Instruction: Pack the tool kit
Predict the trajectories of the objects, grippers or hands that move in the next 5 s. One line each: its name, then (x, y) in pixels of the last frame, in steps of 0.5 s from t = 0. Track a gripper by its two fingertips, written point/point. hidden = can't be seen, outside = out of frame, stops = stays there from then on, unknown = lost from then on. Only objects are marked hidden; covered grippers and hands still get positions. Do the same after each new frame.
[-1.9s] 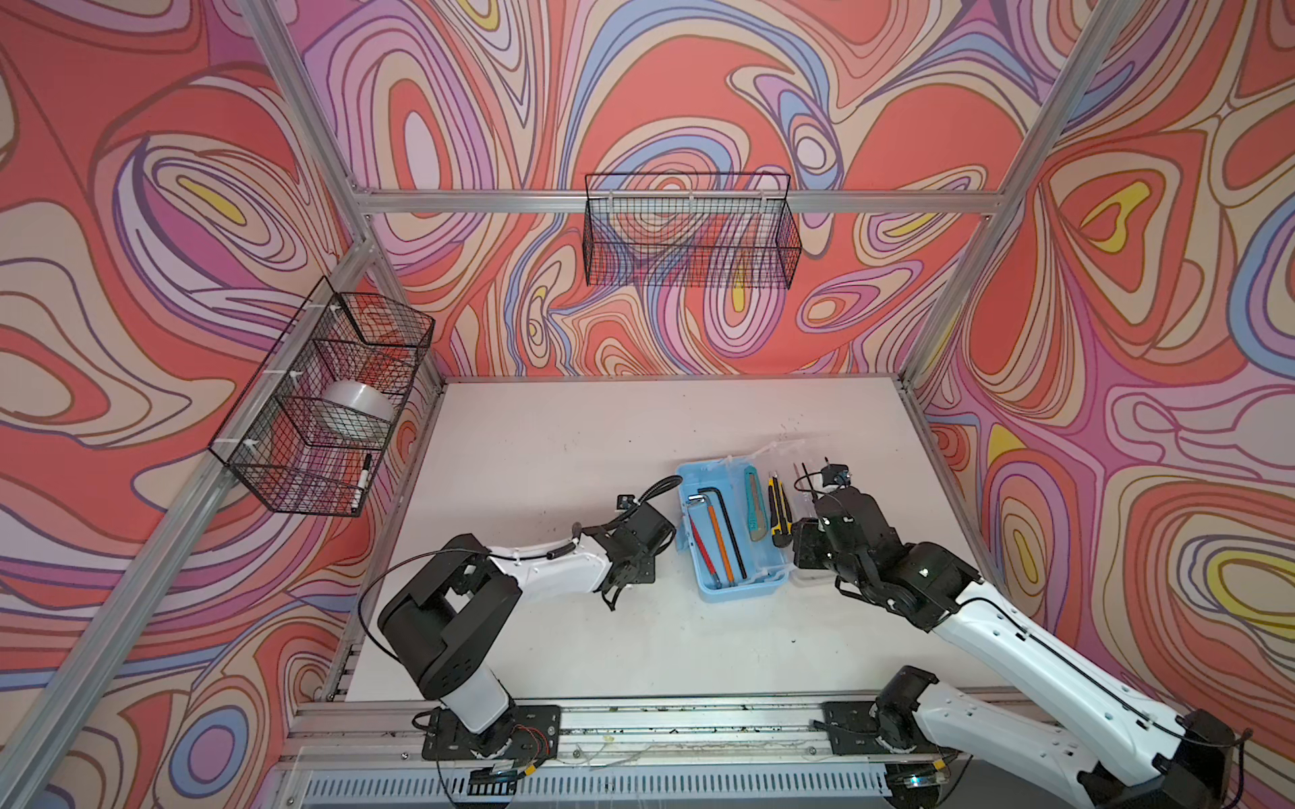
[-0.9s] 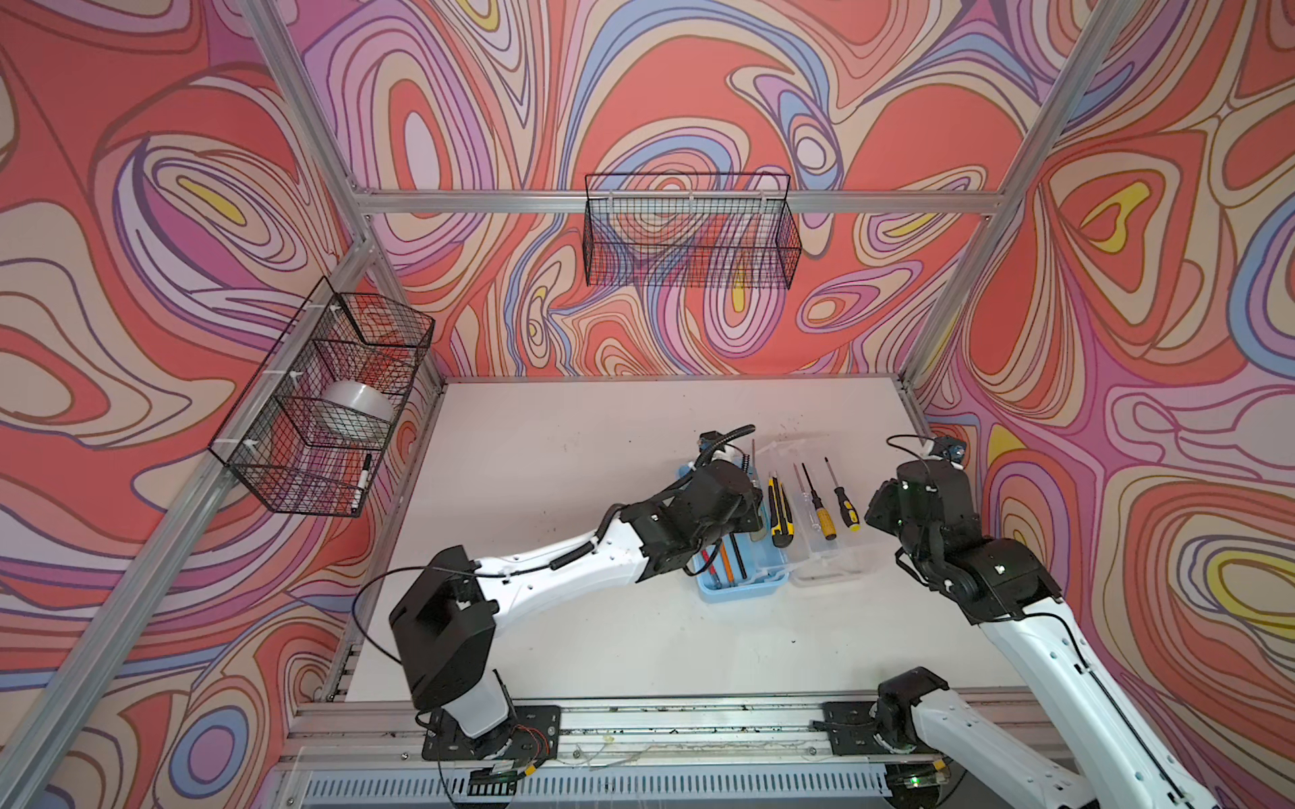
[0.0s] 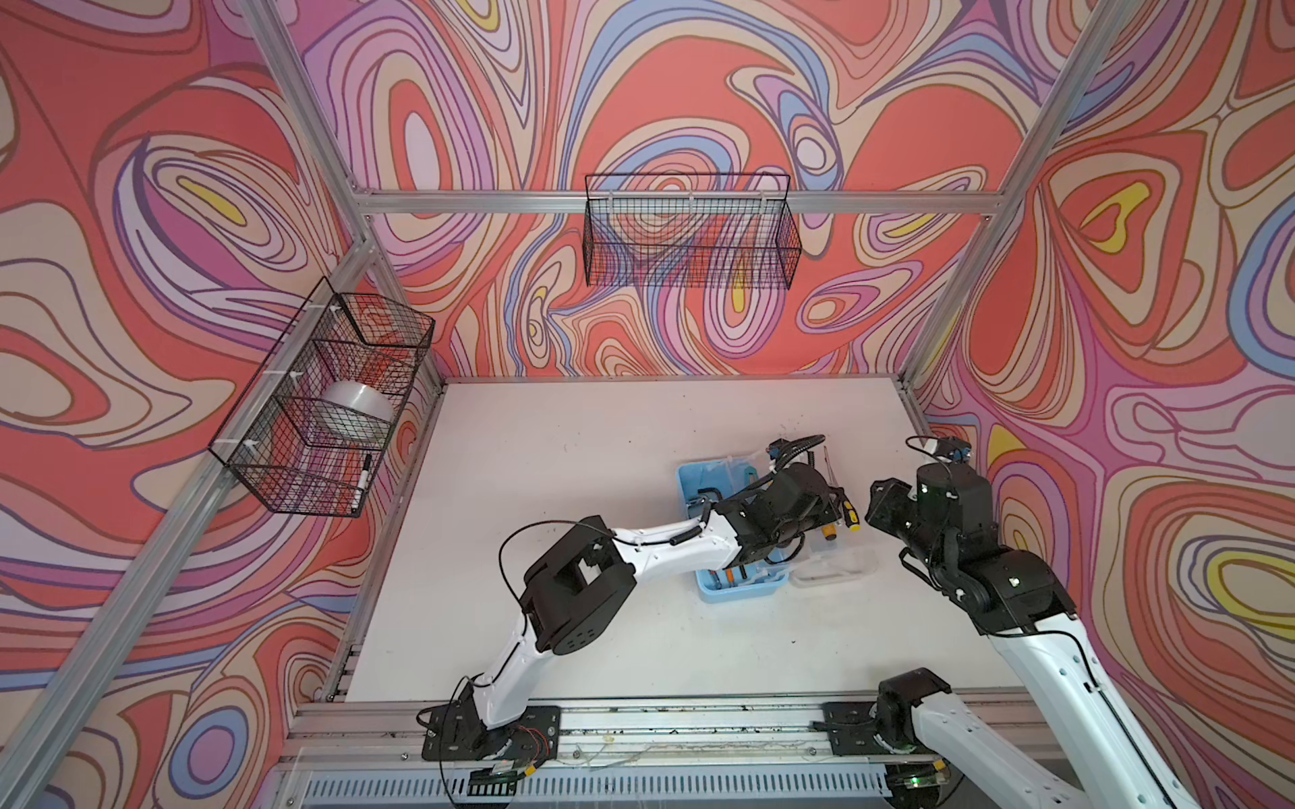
blue toolbox with clear lid: (769, 520) (769, 520) (769, 520) (769, 520) (769, 520) (766, 520) (751, 524) (728, 516) stops
clear-handled screwdriver: (830, 481) (832, 487) hidden (803, 506) (803, 506) (800, 507) (783, 516) (763, 508) stops
robot's left gripper: (836, 497)/(841, 495) (840, 499)/(848, 495) (836, 498)/(848, 494) (741, 464)/(759, 461) (659, 485)/(680, 483) (675, 483)/(693, 483) (670, 476)/(671, 475) (642, 475)/(644, 475) stops
robot's right gripper: (874, 484)/(892, 492) (878, 485)/(897, 493) (876, 485)/(895, 494) (850, 504)/(868, 510) (833, 508)/(853, 514) (824, 505)/(843, 510) (807, 494)/(824, 499) (849, 495)/(862, 508) (836, 547)/(845, 560) (828, 556)/(838, 569) (816, 555)/(825, 565)

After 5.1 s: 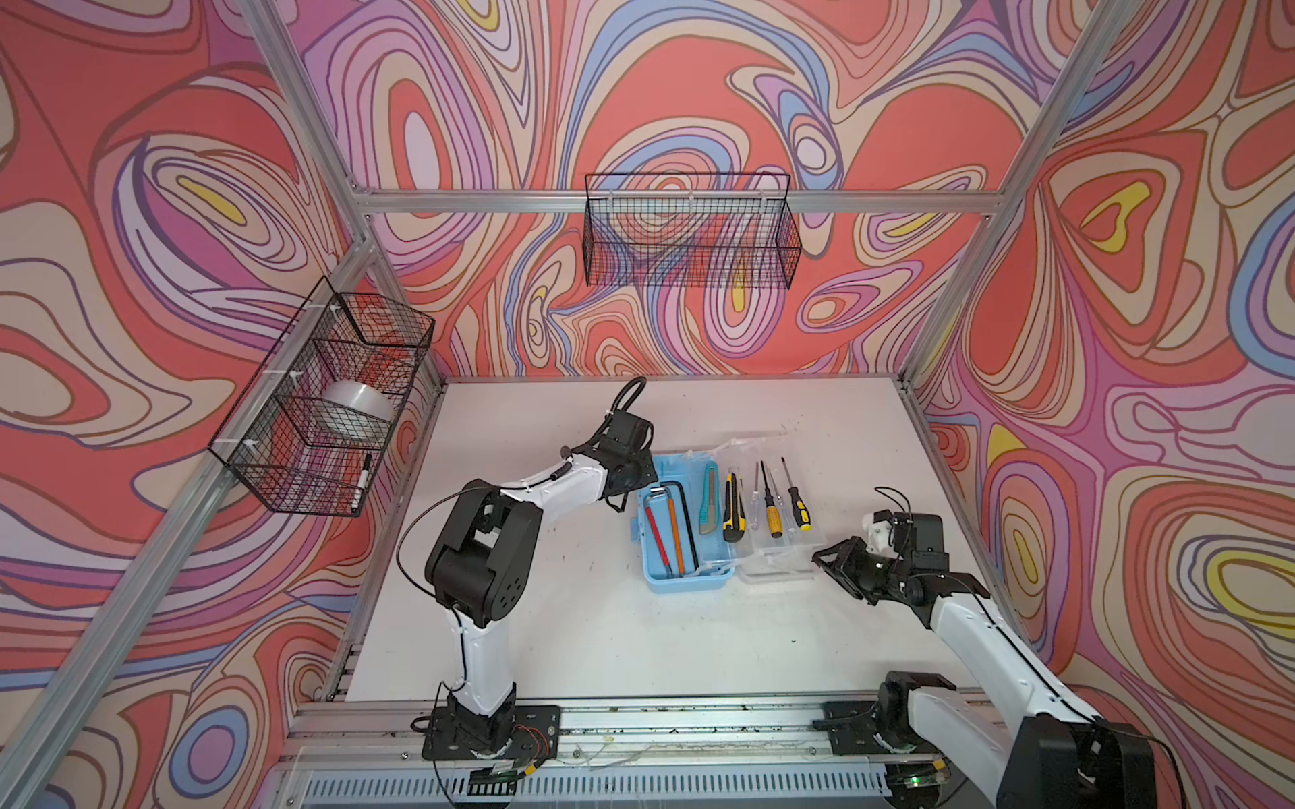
clear-handled screwdriver: (757, 508) (757, 507) (754, 503) (745, 500) (736, 502) hidden hidden hidden hidden (723, 504) (726, 502)
robot's left gripper: (641, 474)/(643, 473) (642, 473)/(645, 473) (648, 474)/(651, 473) (657, 477)/(659, 476) (655, 475)/(657, 475) (660, 479)/(662, 478) (653, 471)/(658, 469) (648, 449)/(668, 445) (619, 488)/(649, 487) (635, 530)/(662, 532) (646, 534)/(672, 537)
robot's right gripper: (815, 556)/(823, 566) (815, 559)/(817, 560) (825, 552)/(826, 553) (836, 540)/(837, 540) (795, 512)/(797, 512) (686, 517)/(699, 515) (692, 515)/(713, 513) (698, 513)/(718, 512) (714, 505)/(730, 505) (738, 510)/(760, 511) (744, 508)/(764, 510)

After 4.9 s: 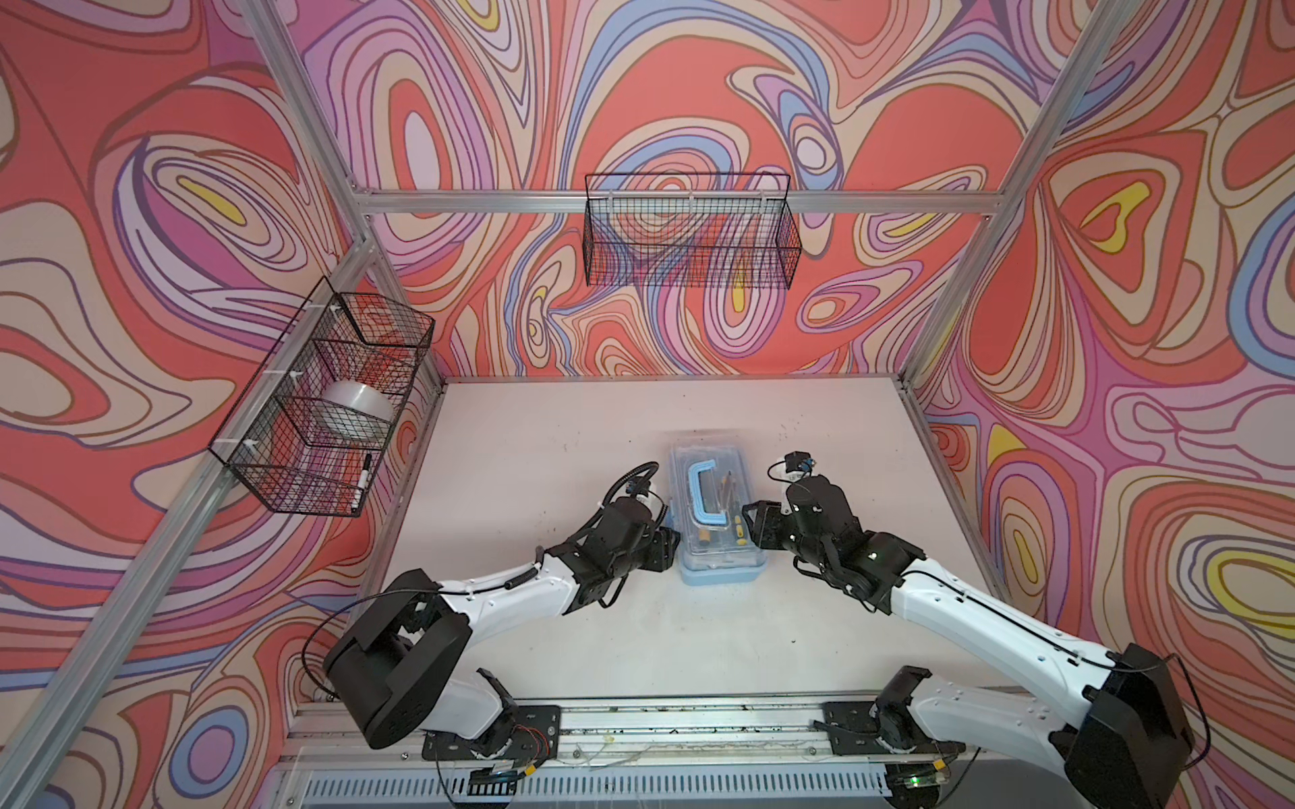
robot's left gripper: (652, 534)/(678, 537) (631, 544)/(658, 549) (644, 543)/(671, 550) (650, 529)/(677, 534) (641, 524)/(666, 526) (633, 509)/(658, 509) (646, 509)/(667, 508) (648, 507)/(666, 501) (659, 512)/(669, 504) stops
robot's right gripper: (744, 509)/(763, 510) (737, 507)/(756, 508) (737, 502)/(755, 504) (737, 499)/(754, 500) (738, 499)/(754, 500) (738, 498)/(753, 500) (726, 501)/(739, 503) stops

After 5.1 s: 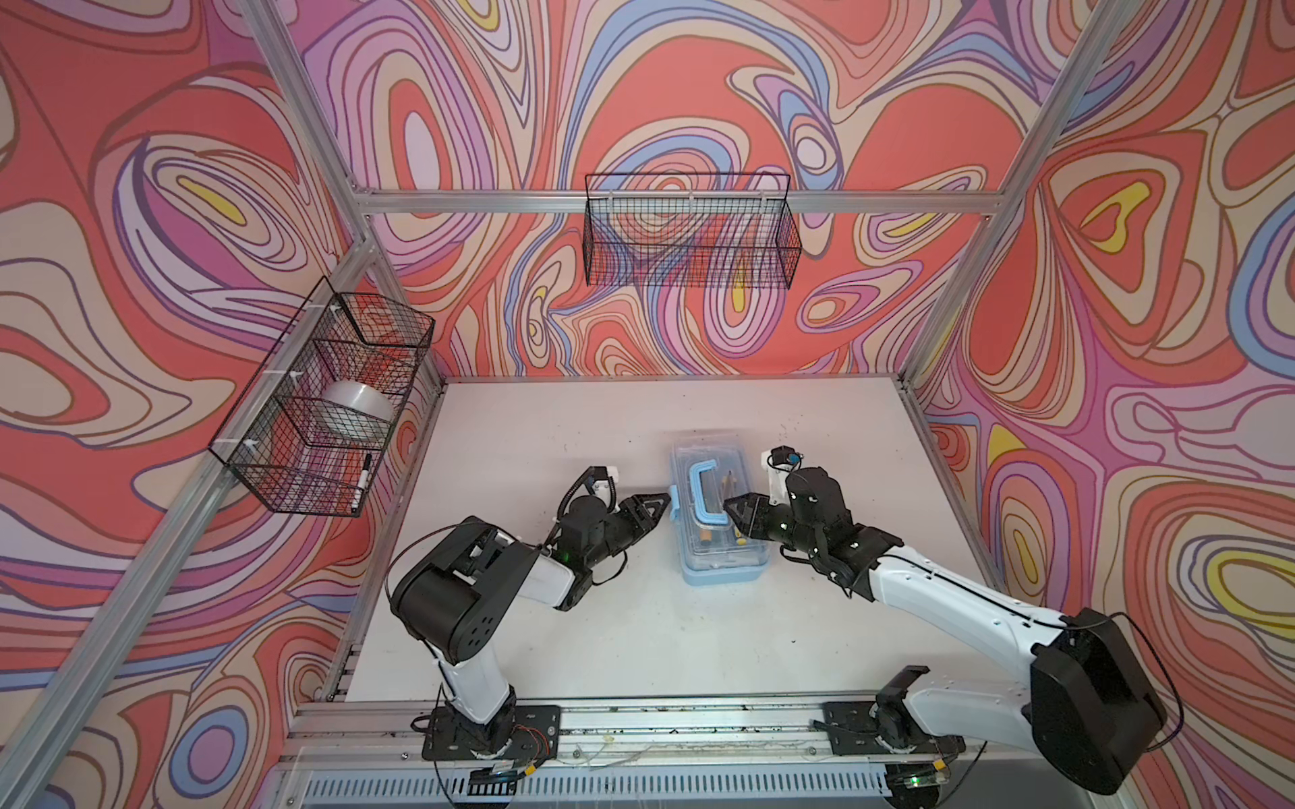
robot's right gripper: (724, 504)/(735, 506) (724, 504)/(734, 506) (724, 505)/(733, 506) (724, 505)/(733, 506) (725, 505)/(733, 506) (725, 505)/(733, 506) (724, 503)/(732, 505) (723, 502)/(731, 504) (729, 507)/(738, 508) (737, 507)/(759, 508) (751, 504)/(773, 505)

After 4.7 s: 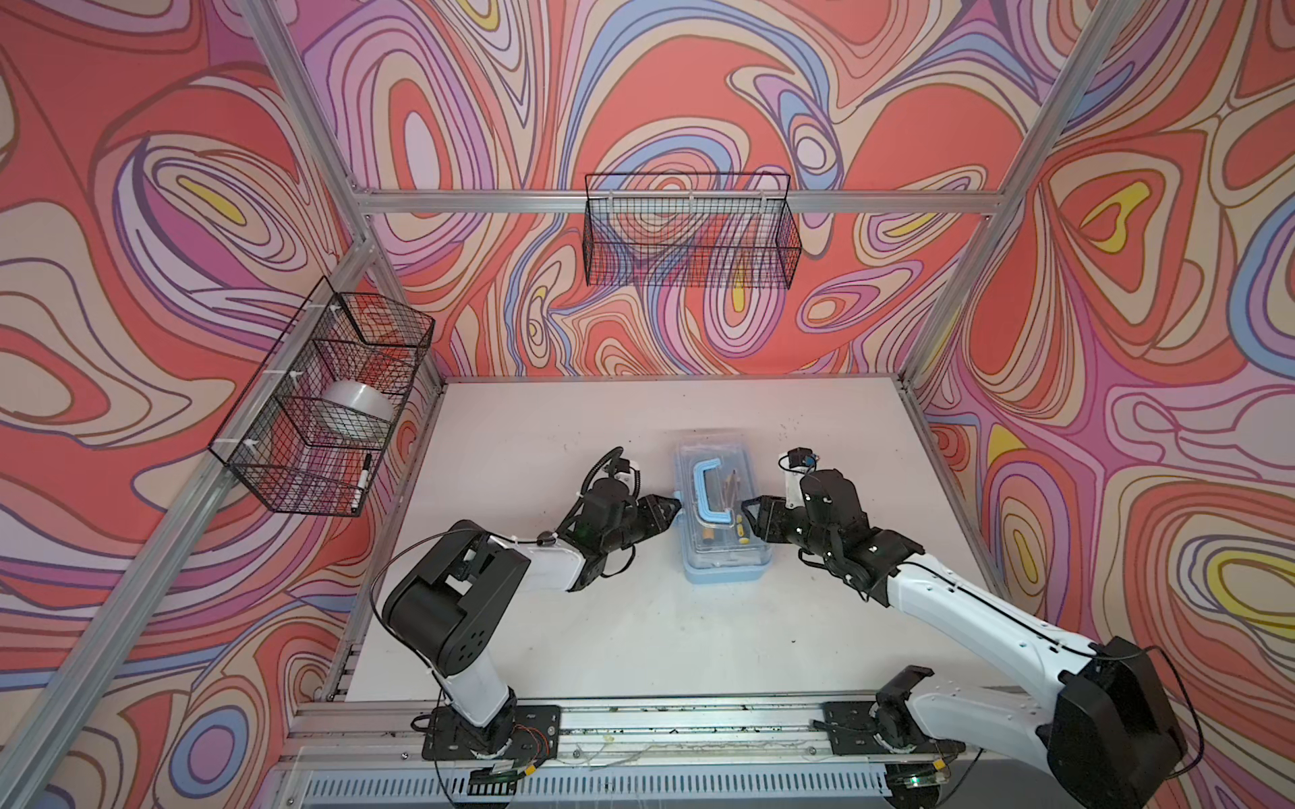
robot's left gripper: (672, 509)/(680, 506) (675, 508)/(682, 505) (675, 505)/(681, 501) (673, 505)/(679, 501) (672, 509)/(677, 505) (667, 517)/(673, 512) (636, 492)/(661, 480) (575, 485)/(622, 474) (503, 478)/(556, 469) (469, 494)/(520, 483) (484, 496)/(533, 489)
robot's right gripper: (742, 505)/(763, 507) (744, 508)/(766, 509) (743, 501)/(759, 503) (740, 499)/(755, 501) (739, 496)/(753, 499) (738, 501)/(751, 504) (756, 492)/(779, 498) (774, 478)/(816, 484) (789, 491)/(833, 497) (796, 479)/(844, 485) (824, 467)/(873, 477)

